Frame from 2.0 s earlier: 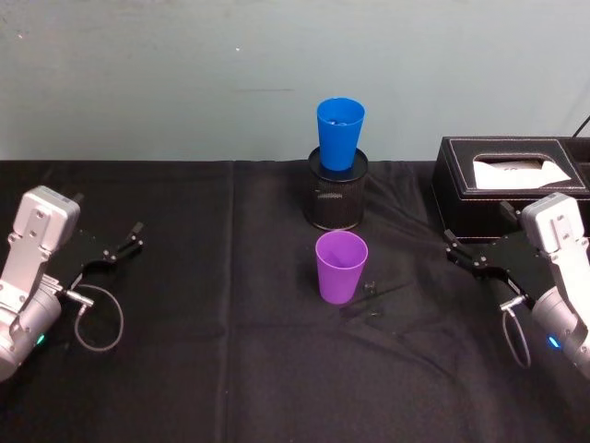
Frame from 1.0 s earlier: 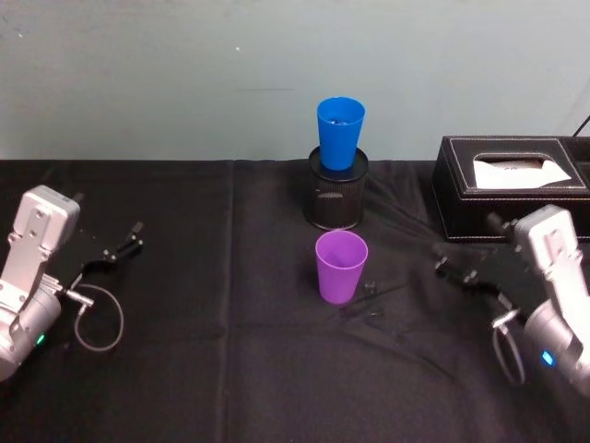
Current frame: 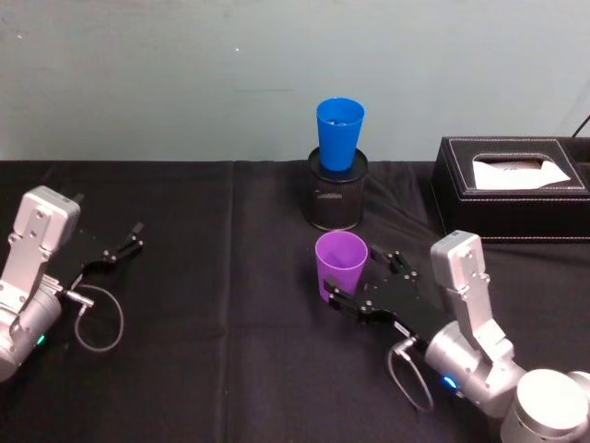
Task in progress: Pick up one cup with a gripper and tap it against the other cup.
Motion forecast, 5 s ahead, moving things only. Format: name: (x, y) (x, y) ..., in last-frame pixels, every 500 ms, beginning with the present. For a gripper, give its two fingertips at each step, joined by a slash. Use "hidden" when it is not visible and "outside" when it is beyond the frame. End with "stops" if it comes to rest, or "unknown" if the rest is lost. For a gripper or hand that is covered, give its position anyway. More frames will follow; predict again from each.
purple plastic cup: (341, 266) (341, 266) (342, 264) (356, 238) (368, 217) stops
robot's right gripper: (326, 280)/(371, 250) (306, 268)/(352, 241) (311, 261)/(346, 241) (328, 235)/(363, 217) (341, 203)/(378, 186) stops

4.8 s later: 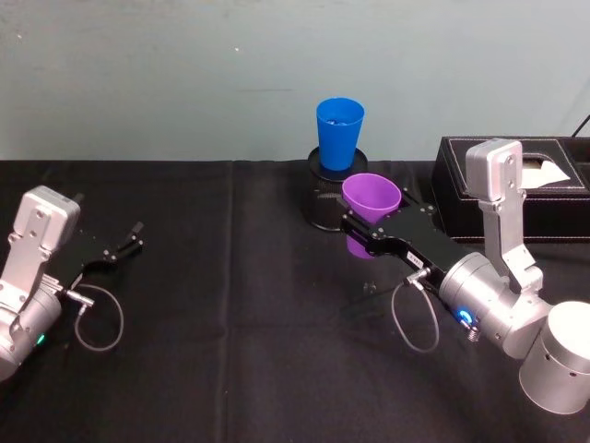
purple plastic cup: (370, 214) (370, 214) (370, 214) (370, 214) (370, 214) (370, 214) (370, 214) (370, 214) (369, 211) (362, 193) (355, 173)
robot's right gripper: (340, 204)/(377, 187) (340, 204)/(377, 187) (340, 204)/(377, 187) (340, 204)/(377, 187) (340, 204)/(377, 187) (340, 204)/(377, 187) (340, 204)/(377, 187) (340, 204)/(377, 187) (340, 204)/(377, 187) (334, 180)/(370, 165) (326, 156)/(362, 144)

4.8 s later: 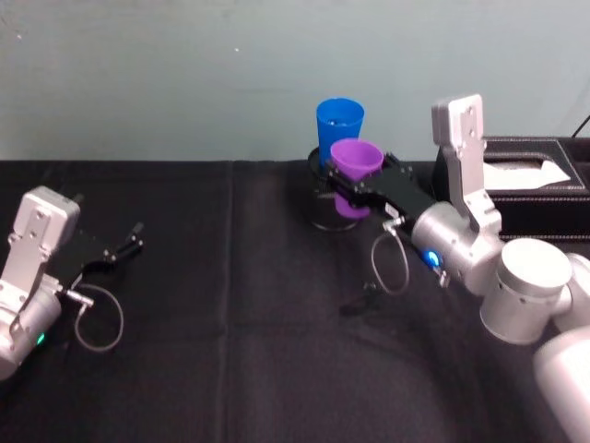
purple plastic cup: (356, 177) (355, 166) (354, 160) stops
robot's right gripper: (329, 164)/(364, 152) (326, 150)/(361, 139) stops

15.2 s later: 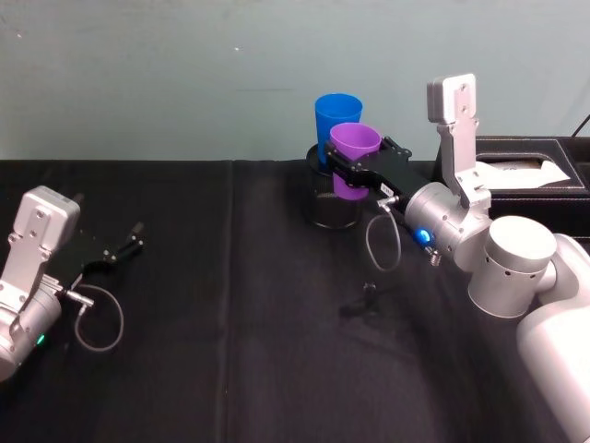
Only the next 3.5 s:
purple plastic cup: (354, 160) (354, 160) (351, 205) (349, 244) (351, 253) (353, 263) stops
robot's right gripper: (328, 147)/(363, 137) (328, 147)/(363, 137) (326, 178)/(361, 166) (321, 240)/(356, 225) (325, 249)/(361, 234) (322, 249)/(369, 231) (362, 198)/(417, 185) (408, 206)/(465, 193)

